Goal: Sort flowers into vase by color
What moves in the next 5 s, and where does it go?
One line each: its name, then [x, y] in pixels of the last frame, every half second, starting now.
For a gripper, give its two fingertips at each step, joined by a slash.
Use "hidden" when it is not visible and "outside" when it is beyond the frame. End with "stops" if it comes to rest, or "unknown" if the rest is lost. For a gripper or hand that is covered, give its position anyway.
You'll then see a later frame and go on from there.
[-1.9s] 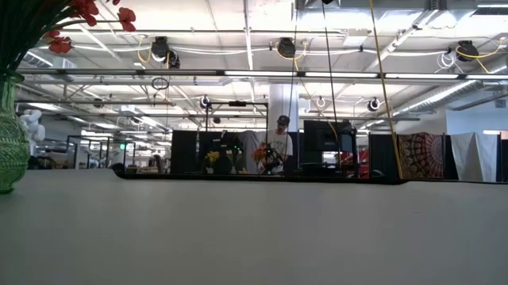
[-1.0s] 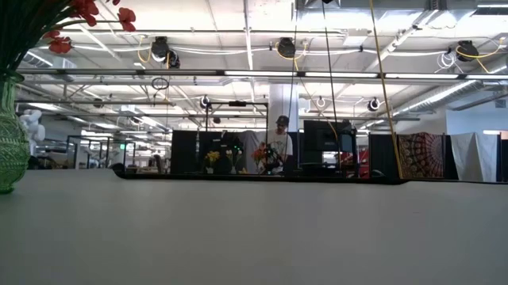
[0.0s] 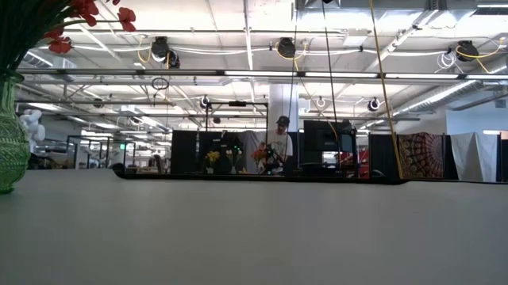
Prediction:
robot's left gripper: outside outside outside outside outside outside [129, 36]/[138, 35] [125, 94]/[131, 94] [125, 102]/[132, 101] [139, 96]/[148, 89] [142, 95]/[152, 91]
robot's right gripper: outside/[324, 2] outside/[325, 3] outside/[325, 3] outside/[325, 3] outside/[325, 3] outside/[323, 2] outside/[324, 2] [325, 14]/[327, 15] [309, 59]/[312, 60] [299, 63]/[301, 67] [300, 64]/[302, 68]

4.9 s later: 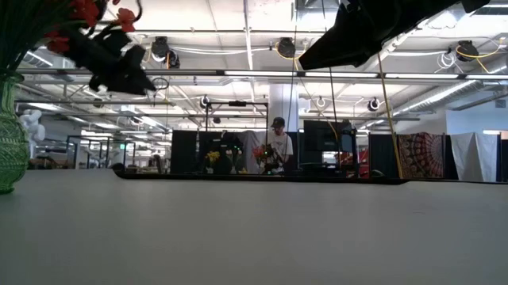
robot's left gripper: [149, 87]/[159, 84] [134, 107]/[142, 102] [137, 123]/[141, 118] stops
robot's right gripper: [300, 64]/[302, 68] [300, 64]/[302, 68] [291, 72]/[289, 76] [291, 85]/[287, 87] [341, 124]/[334, 126] [391, 86]/[380, 90] [417, 59]/[402, 63] [424, 33]/[406, 41] stops

